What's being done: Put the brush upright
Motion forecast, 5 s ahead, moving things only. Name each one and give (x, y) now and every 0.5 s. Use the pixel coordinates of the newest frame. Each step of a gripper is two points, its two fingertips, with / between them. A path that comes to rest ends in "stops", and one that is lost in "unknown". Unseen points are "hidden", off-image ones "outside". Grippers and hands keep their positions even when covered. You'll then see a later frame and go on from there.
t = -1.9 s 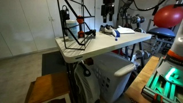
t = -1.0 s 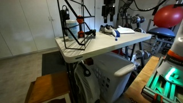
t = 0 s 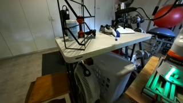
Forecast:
gripper: (124, 29)/(116, 31) (122, 32)/(114, 34) (122, 32)/(113, 34) (121, 34)/(113, 36) (119, 37)/(112, 39) (119, 36)/(112, 39) (119, 37)/(113, 40) (117, 38)/(114, 40) (116, 37)/(114, 38) (115, 34)/(112, 35) (113, 34)/(111, 34)

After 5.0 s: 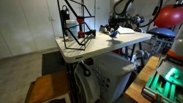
blue and white brush: (113, 34) (110, 36) (110, 36) (110, 37) (110, 37) (110, 37) (111, 37) (110, 36) (109, 34) (109, 32) (108, 29)
gripper: (113, 34)/(111, 34) (111, 31)/(108, 30) (111, 31)/(108, 31) (115, 32)/(109, 32) (114, 35)/(107, 36) (114, 38)/(107, 39) (112, 40)/(109, 40) (112, 39)/(109, 39) (112, 36)/(110, 35) (114, 32)/(112, 31) (115, 28)/(114, 26)

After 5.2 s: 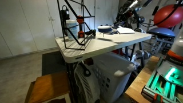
blue and white brush: (108, 28) (108, 30) (108, 33) (107, 36) stops
gripper: (115, 27)/(114, 25) (117, 28)/(115, 26) (117, 32)/(116, 29) (116, 34)/(115, 32) (115, 34)/(115, 32) (115, 35)/(114, 33) (115, 35)/(114, 33) (116, 37)/(114, 33) (117, 38)/(114, 31) (118, 34)/(115, 29) (119, 27)/(115, 24)

